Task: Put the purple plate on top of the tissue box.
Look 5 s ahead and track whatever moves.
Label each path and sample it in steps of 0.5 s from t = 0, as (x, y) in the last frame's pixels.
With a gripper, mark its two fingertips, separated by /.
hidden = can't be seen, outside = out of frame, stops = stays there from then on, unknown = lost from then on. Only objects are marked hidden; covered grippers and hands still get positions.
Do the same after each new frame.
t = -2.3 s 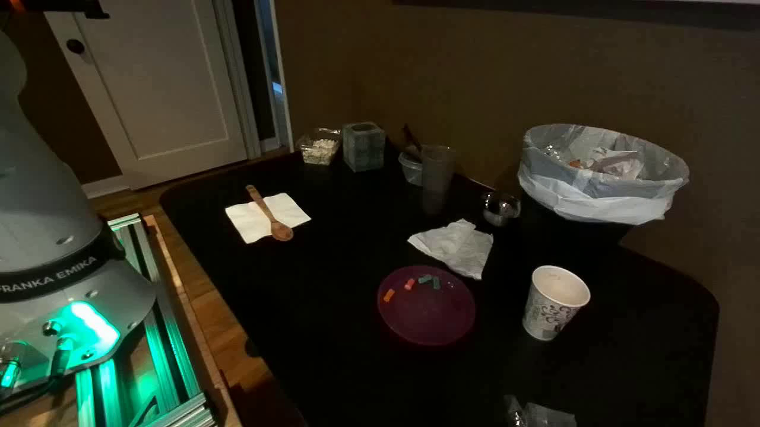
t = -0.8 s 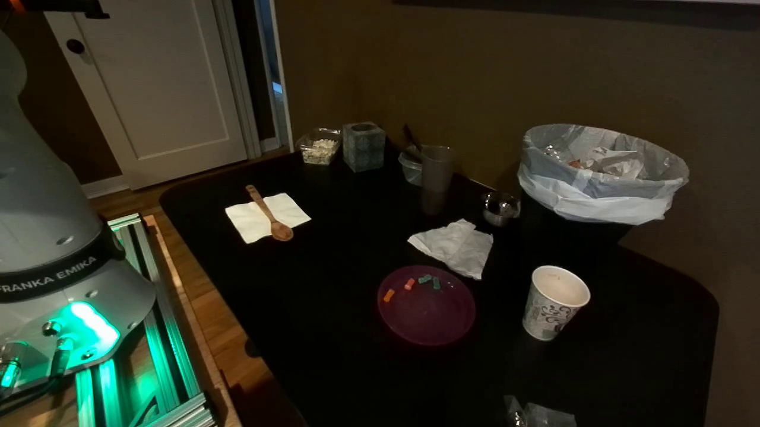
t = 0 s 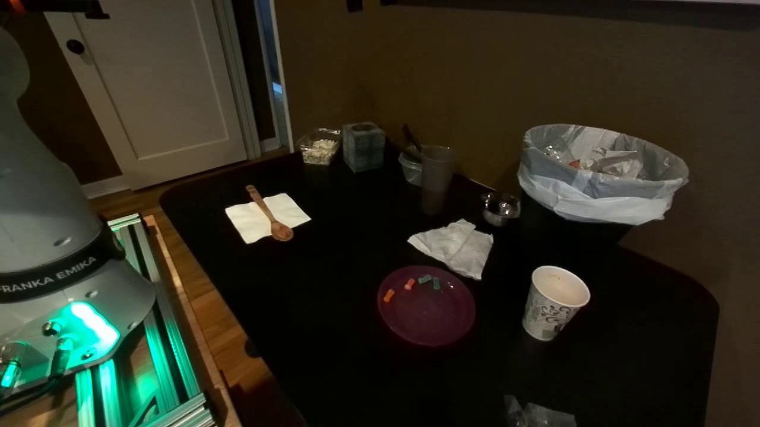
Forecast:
gripper: (390, 4)/(358, 11) (409, 89)/(386, 78) (410, 109)/(389, 93) (408, 152)/(394, 125) (407, 236)/(395, 191) (406, 231)/(394, 184) (413, 276)/(401, 223) (417, 272)/(403, 221) (422, 292)/(406, 241) stops

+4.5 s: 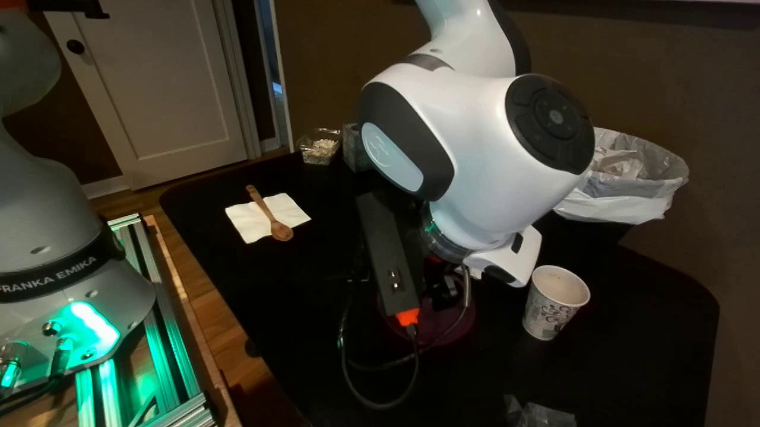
purple plate: (426, 305) (426, 305) (426, 305) (426, 305) (426, 305) (426, 305) (426, 305) (422, 301) (417, 297) (390, 283) (347, 254)
gripper: (425, 292)/(408, 241) (425, 292)/(409, 241) (428, 301)/(412, 249) (442, 342)/(430, 287) (450, 359)/(439, 304) (443, 354)/(437, 321) (441, 350)/(437, 332) (442, 341)/(441, 339) (451, 332)/(451, 330) (409, 324)/(409, 322) (372, 284)/(371, 282)

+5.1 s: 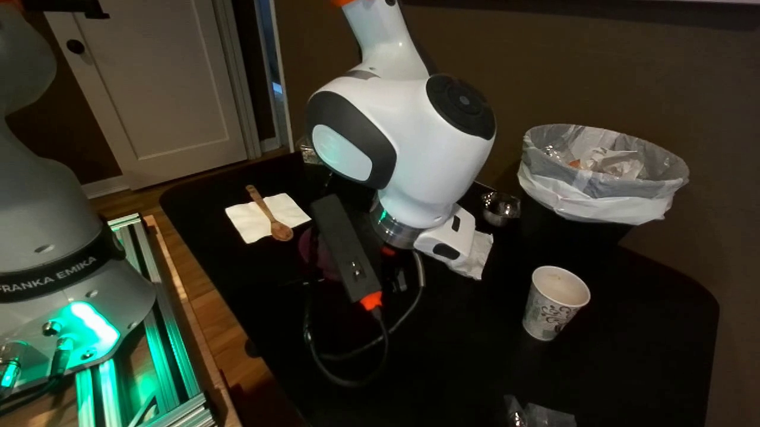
purple plate: (343, 249) (345, 239) (347, 200) (347, 178) (337, 157) (303, 143) (303, 135) (309, 125) (317, 122) (332, 118) (338, 111)
gripper: (372, 280)/(371, 278) (373, 268)/(372, 266) (376, 222)/(375, 220) (381, 184)/(380, 182) (364, 174)/(363, 173) (332, 159)/(332, 158) (329, 144)/(328, 143) (327, 134)/(326, 133) (332, 126)/(332, 125) (345, 122)/(345, 121) (347, 114)/(346, 114)

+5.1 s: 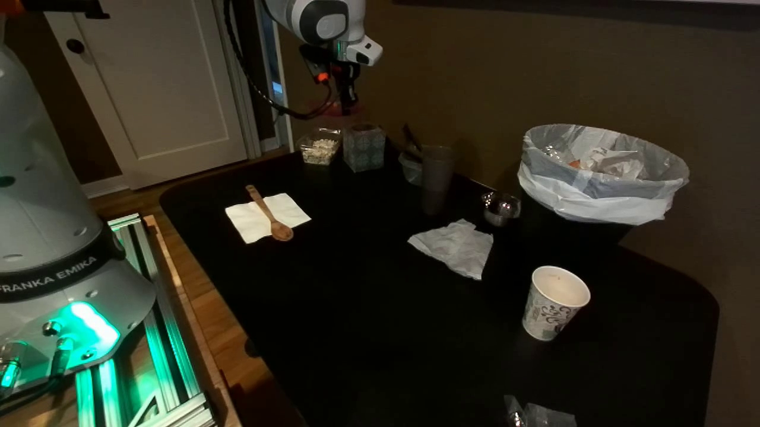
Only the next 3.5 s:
purple plate: (340, 109) (349, 110) (348, 119) (355, 119) (359, 121) stops
gripper: (346, 114)/(346, 113) (356, 118)/(355, 117) (356, 126)/(355, 126) (364, 124)/(364, 123) (369, 131)/(369, 130) (370, 135)/(369, 135) (373, 135)/(371, 131) (377, 137)/(368, 122)

